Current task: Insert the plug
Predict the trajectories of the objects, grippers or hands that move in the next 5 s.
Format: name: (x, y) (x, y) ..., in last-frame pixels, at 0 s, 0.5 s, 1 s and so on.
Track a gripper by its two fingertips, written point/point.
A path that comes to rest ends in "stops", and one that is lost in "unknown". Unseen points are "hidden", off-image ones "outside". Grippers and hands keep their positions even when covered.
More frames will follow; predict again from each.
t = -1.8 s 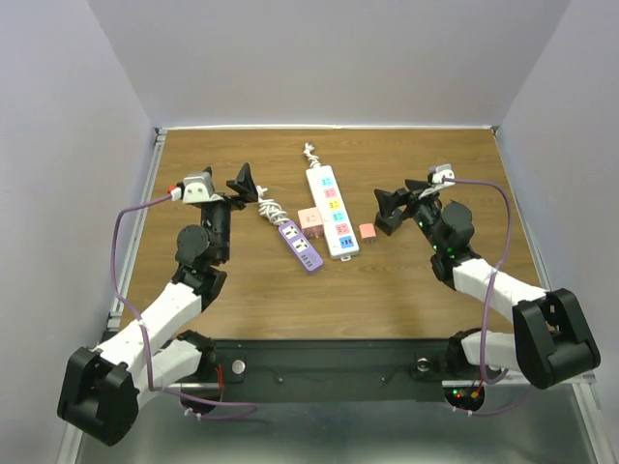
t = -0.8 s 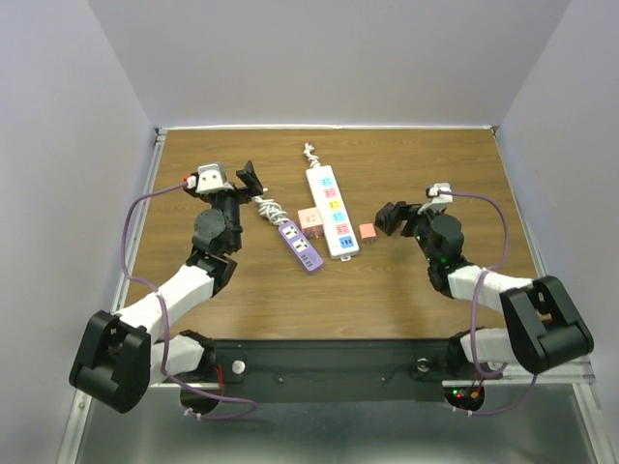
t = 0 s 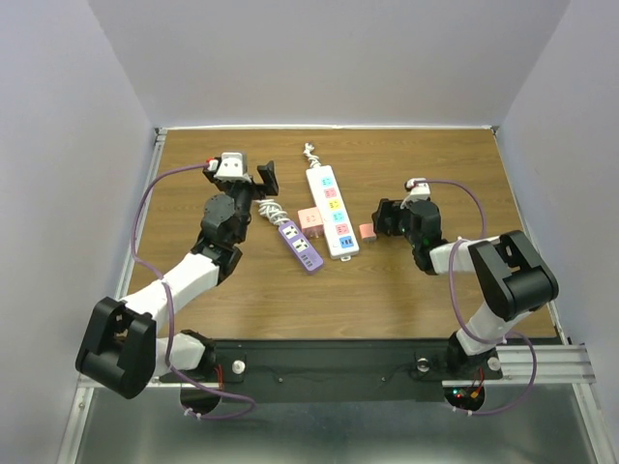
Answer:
black cube plug: (386, 221) (380, 224) (374, 224) (345, 235) stops
small salmon charger plug: (368, 232) (365, 233) (358, 236) hidden hidden (355, 242) stops
robot's left gripper: (237, 160)/(271, 161) (244, 161)/(278, 164) (259, 165)/(291, 172) (285, 185)/(312, 198) (308, 210)/(331, 223) (320, 209)/(342, 221) (329, 212)/(347, 223) (336, 210)/(350, 218) (340, 211)/(349, 217) (333, 208)/(347, 216) (330, 211)/(344, 220)
robot's right gripper: (373, 213)/(401, 212) (365, 221)/(390, 216) (361, 227)/(381, 220) (339, 246)/(354, 229) (333, 241)/(347, 226) stops

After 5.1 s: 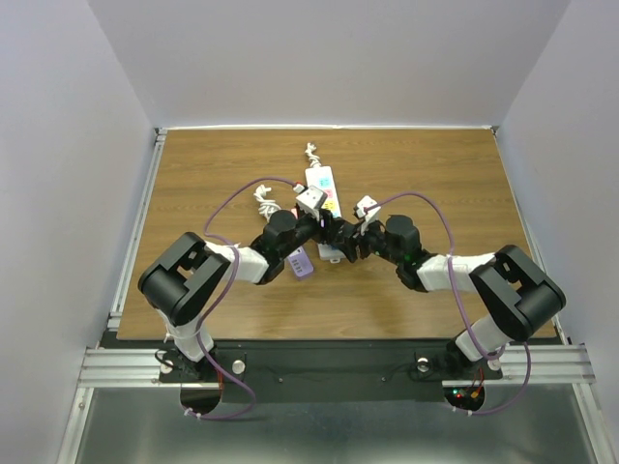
black cube plug: (342, 233) (345, 229) (348, 227) (350, 225) stops
robot's left gripper: (331, 212)/(344, 221) (335, 219)/(349, 229) (337, 219)/(349, 228) (340, 217)/(351, 225) (343, 215)/(353, 223) (342, 212)/(353, 220) (325, 203)/(325, 203) (335, 209)/(344, 216) (351, 208)/(362, 217) (355, 211)/(363, 219) (353, 212)/(357, 215)
robot's right gripper: (335, 240)/(350, 226) (336, 239)/(351, 225) (337, 238)/(353, 224) (339, 237)/(355, 223) (341, 235)/(357, 222) (338, 238)/(357, 221) (334, 234)/(357, 214) (357, 222)/(385, 210) (379, 213)/(409, 208) (380, 212)/(409, 208) (372, 216)/(400, 207)

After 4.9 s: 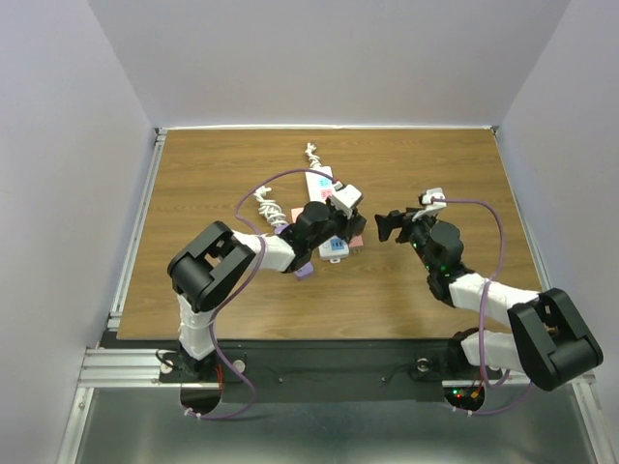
black cube plug: (353, 223) (345, 218) (339, 216) (344, 228) (345, 224) (345, 224) (347, 226) stops
robot's left gripper: (356, 211)/(360, 215) (323, 180)/(327, 182) (335, 195)/(338, 197) (339, 207)/(342, 208) (340, 202)/(344, 206) (335, 203)/(348, 216) (335, 206)/(350, 217) (331, 206)/(346, 217) (329, 206)/(344, 216) (324, 209)/(340, 219) (325, 217)/(339, 228)
robot's right gripper: (375, 214)/(404, 207) (350, 234)/(370, 209) (340, 236)/(358, 206) (329, 241)/(346, 210) (332, 230)/(346, 207) (333, 232)/(347, 210) (334, 236)/(346, 214) (335, 237)/(346, 214) (335, 237)/(346, 215) (335, 240)/(346, 218) (336, 243)/(346, 222)

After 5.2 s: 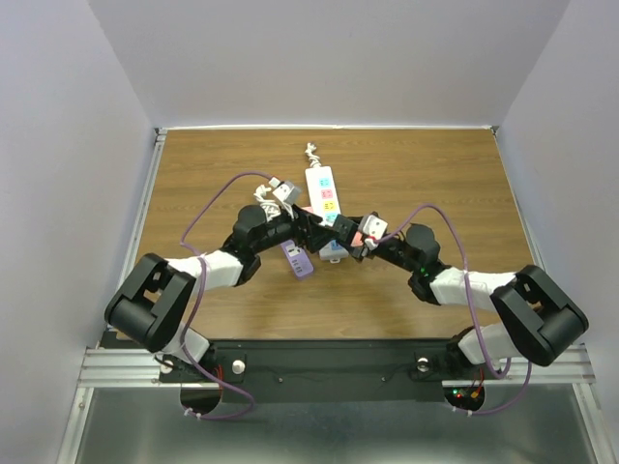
black cube plug: (344, 229) (346, 222) (344, 226) (343, 230) (340, 223) (319, 201) (319, 218) (322, 229) (324, 223) (324, 216) (329, 212)
robot's left gripper: (323, 219)/(338, 232) (326, 218)/(339, 233) (331, 218)/(342, 234) (337, 221)/(346, 230) (333, 214)/(342, 229) (313, 192)/(322, 211) (318, 207)/(322, 229) (323, 231)/(324, 245) (323, 221)/(324, 238) (324, 206)/(327, 230) (331, 204)/(333, 230)
robot's right gripper: (335, 239)/(346, 217) (336, 230)/(348, 207) (333, 240)/(343, 215) (331, 241)/(340, 216) (329, 235)/(348, 202) (349, 197)/(369, 167) (346, 229)/(349, 192) (344, 232)/(344, 197) (341, 225)/(342, 195) (340, 227)/(337, 202) (343, 239)/(340, 214)

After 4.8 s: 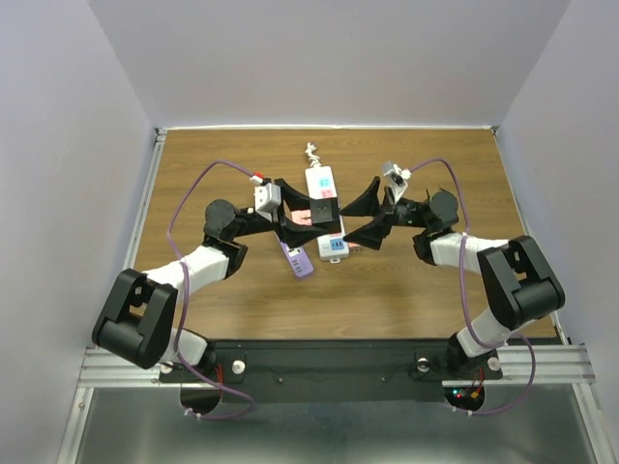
black cube plug: (325, 214) (335, 209) (346, 213) (349, 217) (351, 220) (353, 220) (358, 208) (352, 205) (344, 189) (343, 180) (348, 189)
robot's left gripper: (325, 205)/(328, 230) (335, 199)/(338, 225) (346, 203)/(347, 228) (349, 207)/(350, 232) (351, 210)/(352, 235) (353, 211)/(354, 237) (335, 189)/(346, 218) (285, 161)/(309, 182) (272, 153)/(296, 166) (286, 164)/(308, 173) (296, 174)/(317, 181)
robot's right gripper: (342, 235)/(339, 211) (347, 250)/(346, 219) (348, 250)/(349, 217) (348, 246)/(350, 211) (348, 241)/(353, 205) (349, 236)/(352, 211) (352, 224)/(359, 201) (346, 213)/(353, 190) (331, 171)/(340, 152) (341, 192)/(353, 178) (346, 203)/(360, 191)

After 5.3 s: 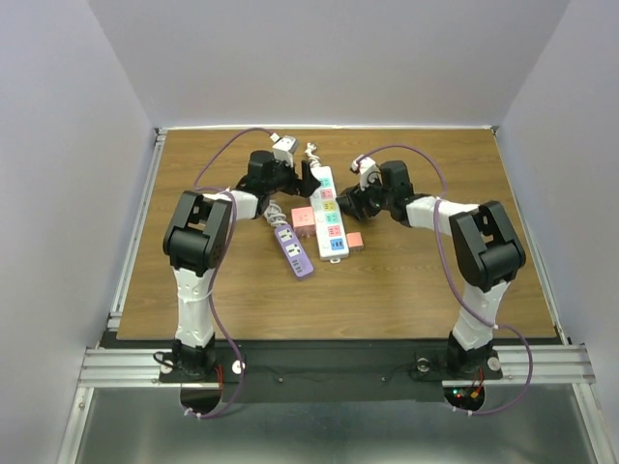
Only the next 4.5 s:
black cube plug: (350, 201) (341, 216) (328, 233) (324, 212) (313, 223) (315, 214) (316, 202) stops
white power strip with coloured sockets: (327, 213) (317, 221) (300, 237) stops
purple power strip: (293, 251) (275, 255) (244, 257) stops
large pink cube adapter: (304, 221) (292, 224) (274, 231) stops
robot's left gripper: (299, 176)/(319, 183) (313, 177)/(333, 185) (319, 184)/(338, 193) (286, 176)/(306, 184) stops
robot's right gripper: (346, 211)/(360, 199) (338, 228)/(349, 214) (327, 245)/(335, 229) (324, 226)/(332, 208) (315, 235)/(321, 217) (316, 226)/(323, 208) (316, 214)/(322, 195) (322, 210)/(328, 191) stops

